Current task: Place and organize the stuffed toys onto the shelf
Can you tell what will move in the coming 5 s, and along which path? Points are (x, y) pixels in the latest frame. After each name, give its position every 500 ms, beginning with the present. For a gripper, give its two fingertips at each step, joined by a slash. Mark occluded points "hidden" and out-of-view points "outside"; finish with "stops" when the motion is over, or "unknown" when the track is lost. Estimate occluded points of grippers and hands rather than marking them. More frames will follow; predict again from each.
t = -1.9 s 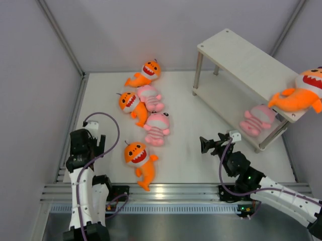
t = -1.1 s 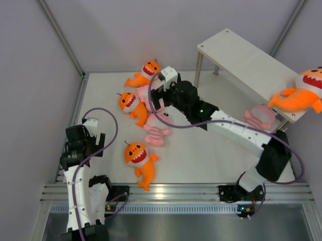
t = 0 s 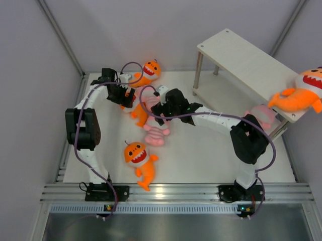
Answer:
orange shark plush: (133, 106) (132, 103) (134, 97) (158, 78) (196, 49) (225, 29) (228, 33) (233, 37) (242, 41) stops
robot's left gripper: (119, 102)/(132, 107) (127, 103)/(127, 103) (126, 94)/(126, 94) (122, 90)/(132, 95) (112, 85)/(127, 91) (112, 87)/(127, 94) (112, 88)/(127, 94) (116, 93)/(130, 99) (130, 78)/(144, 85) (134, 68)/(148, 72) (145, 74)/(154, 77)
robot's right gripper: (156, 120)/(167, 110) (159, 117)/(170, 108) (143, 109)/(154, 100) (143, 105)/(143, 105) (183, 48)/(184, 48) (214, 39)/(214, 39) (217, 47)/(219, 48) (220, 42)/(232, 51) (228, 46)/(243, 53) (225, 51)/(242, 56) (225, 52)/(242, 57)

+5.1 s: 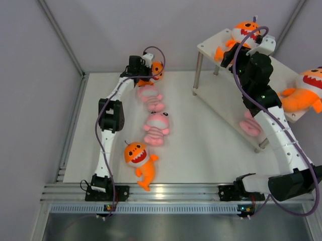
orange shark plush: (151, 75) (152, 73) (156, 71) (158, 83) (161, 89) (169, 95) (207, 62) (249, 58) (268, 68) (259, 57) (258, 56)
robot's left gripper: (150, 76)/(151, 77) (144, 68)/(144, 68) (156, 59)/(156, 59) (158, 87)/(159, 87) (158, 87)/(159, 87) (156, 88)/(163, 85) (128, 76)/(137, 72) (129, 79)/(138, 77) (129, 80)/(138, 78) stops
robot's right gripper: (225, 53)/(242, 58) (221, 55)/(240, 55) (189, 79)/(204, 68) (147, 113)/(147, 97) (147, 107)/(143, 100) (148, 97)/(148, 96) (191, 54)/(191, 54) (231, 49)/(231, 49) (241, 68)/(241, 68) (233, 67)/(233, 66) (231, 70)/(233, 62)

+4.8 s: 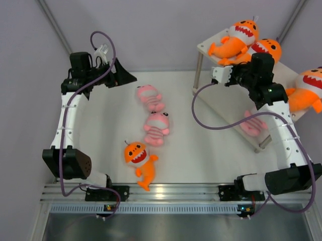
orange shark plush: (141, 163) (141, 163) (141, 163) (143, 165) (146, 151) (150, 138) (155, 133) (156, 131) (166, 101) (225, 56) (292, 56)
pink striped plush: (157, 129) (157, 129) (157, 129) (157, 128) (159, 125) (162, 123) stops
robot's left gripper: (127, 81)/(136, 79) (125, 88)/(135, 86) (127, 132)/(136, 141) (131, 148)/(136, 157) (134, 148)/(134, 148) (138, 122)/(138, 122) (144, 121)/(144, 121) (145, 120)/(145, 121) (136, 101)/(146, 112) (128, 97)/(140, 108) (130, 99)/(141, 110)
robot's right gripper: (231, 66)/(231, 65) (233, 75)/(239, 56) (232, 74)/(243, 52) (218, 78)/(227, 56) (202, 89)/(209, 67) (169, 133)/(164, 112) (172, 149)/(160, 137) (161, 138)/(160, 137) (168, 108)/(168, 108) (223, 63)/(223, 63) (284, 61)/(285, 61)

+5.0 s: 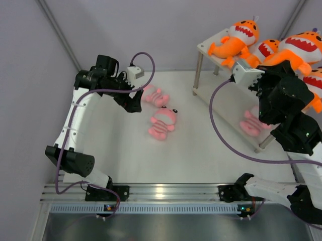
orange shark plush: (292, 56) (277, 70) (274, 73) (275, 74) (275, 75) (275, 75) (275, 75) (277, 72) stops
robot's left gripper: (130, 99)/(141, 110) (130, 102)/(141, 113) (130, 103)/(141, 114) (130, 104)/(140, 115) (130, 104)/(140, 115) (131, 104)/(141, 116) (131, 105)/(141, 116) (131, 105)/(141, 115) (130, 106)/(140, 117) (110, 123)/(124, 129) (104, 123)/(119, 130)
robot's right gripper: (284, 62)/(285, 61) (265, 79)/(266, 79) (268, 79)/(268, 79) (263, 87)/(269, 72) (256, 93)/(265, 71) (243, 67)/(258, 60) (261, 76)/(268, 77) (268, 71)/(275, 72) (247, 61)/(268, 56) (169, 129)/(176, 115) (157, 138)/(162, 127)

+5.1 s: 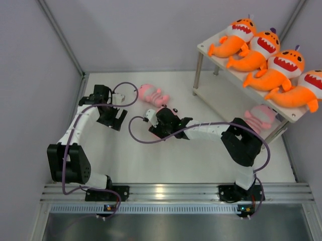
pink striped plush: (165, 122) (179, 105) (205, 91) (219, 87) stops
pink striped plush: (153, 95) (153, 95) (153, 95) (153, 95) (153, 95) (153, 95) (153, 95) (152, 96) (159, 101) (181, 109) (210, 114)
robot's right gripper: (158, 135)/(162, 127) (173, 118)/(173, 117) (207, 97)/(207, 96) (212, 98)/(215, 94) (202, 98)/(212, 86) (162, 84)/(171, 76) (162, 98)/(171, 95) (162, 99)/(166, 98) (169, 100)/(170, 100) (189, 115)/(190, 115) (223, 118)/(223, 118)

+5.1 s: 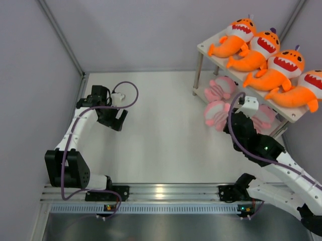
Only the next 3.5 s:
pink striped plush: (219, 114) (237, 105) stops
robot's left gripper: (106, 122)/(121, 129) (106, 122)/(121, 129) (105, 122)/(120, 129) (104, 122)/(119, 129) (104, 122)/(119, 129) (104, 122)/(119, 129) (102, 122)/(117, 130) (106, 133)/(121, 140)
robot's right gripper: (230, 117)/(230, 117) (244, 113)/(244, 113) (240, 113)/(240, 113) (240, 116)/(240, 117) (237, 112)/(239, 116) (223, 102)/(238, 113) (189, 126)/(205, 117) (194, 139)/(209, 128)

